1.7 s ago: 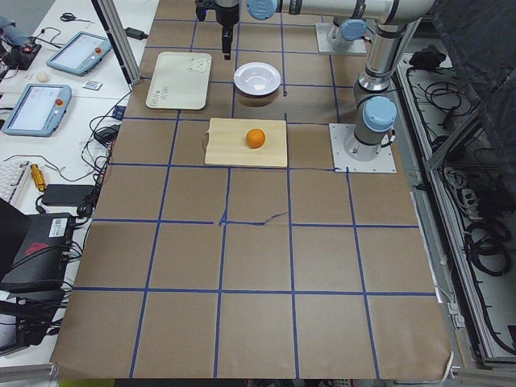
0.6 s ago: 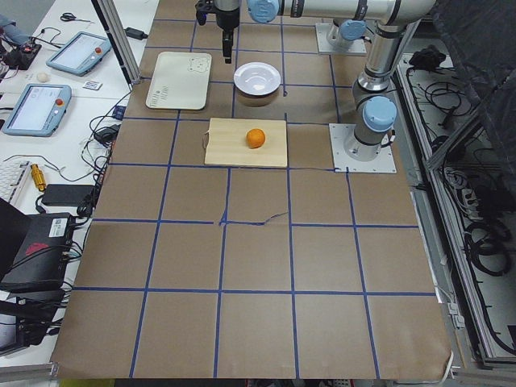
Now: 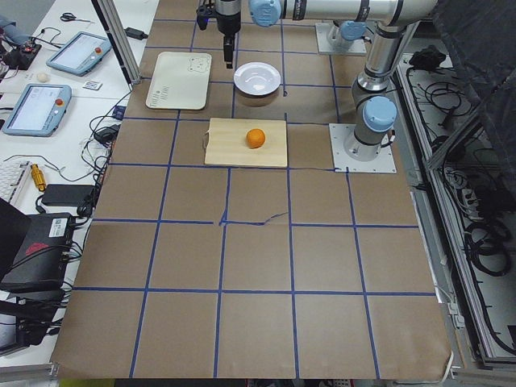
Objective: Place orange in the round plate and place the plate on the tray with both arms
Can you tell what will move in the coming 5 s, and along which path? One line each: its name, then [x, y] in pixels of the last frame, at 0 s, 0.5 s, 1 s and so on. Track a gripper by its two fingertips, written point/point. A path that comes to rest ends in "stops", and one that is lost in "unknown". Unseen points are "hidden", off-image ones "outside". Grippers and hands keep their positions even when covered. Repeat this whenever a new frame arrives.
orange: [256, 138] [256, 138] [256, 138] [256, 138] [255, 137] [250, 122] [249, 100] [255, 77] [256, 77] [258, 77] [261, 75]
robot's left gripper: [231, 68]/[232, 52] [230, 71]/[232, 55] [233, 96]/[235, 79] [250, 132]/[249, 116] [258, 145]/[257, 130] [255, 141]/[254, 128] [252, 106]/[249, 94] [262, 81]/[259, 69] [264, 81]/[261, 68] [255, 75]/[252, 58] [245, 70]/[243, 53]
robot's right gripper: outside outside outside outside outside outside outside outside outside outside [248, 10]/[251, 1]

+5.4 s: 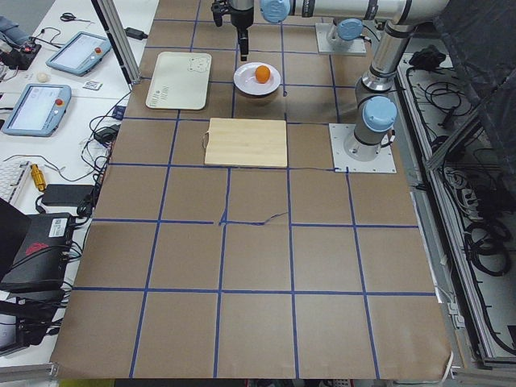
orange: [263, 74] [263, 74] [263, 74] [263, 74] [263, 74] [263, 75] [259, 76] [245, 78] [226, 74] [204, 67] [183, 62]
white round plate: [257, 78] [257, 78] [257, 78] [257, 78] [257, 78] [258, 79] [255, 79] [247, 75] [231, 71] [211, 66] [193, 62]
robot's left gripper: [244, 61]/[242, 45] [237, 59]/[238, 44] [231, 58]/[231, 42] stops
robot's right gripper: [242, 25]/[245, 20] [235, 47]/[237, 47] [239, 60]/[239, 61] [245, 67]/[245, 67] [249, 71]/[249, 71] [251, 73]/[251, 73] [252, 75]/[252, 75] [246, 72]/[246, 72] [232, 64]/[232, 64] [215, 55]/[215, 55] [195, 56]/[195, 57]

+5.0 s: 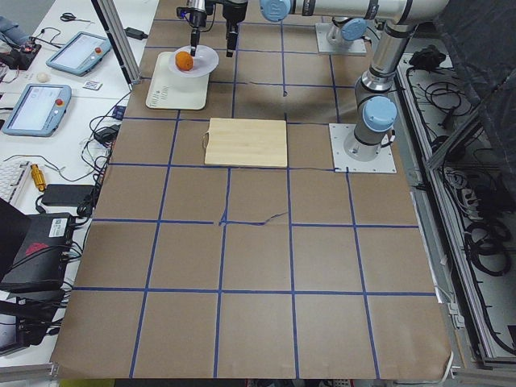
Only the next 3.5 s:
orange: [184, 61] [176, 67] [177, 71] [180, 76] [182, 80] stops
white round plate: [193, 61] [185, 68] [184, 71] [184, 74] stops
robot's right gripper: [196, 56]/[196, 56] [187, 62]/[188, 62] [186, 68]/[186, 68] [186, 67]/[187, 67] [183, 54]/[186, 52] [195, 34]/[199, 28] [232, 17]/[236, 9] [255, 5]/outside

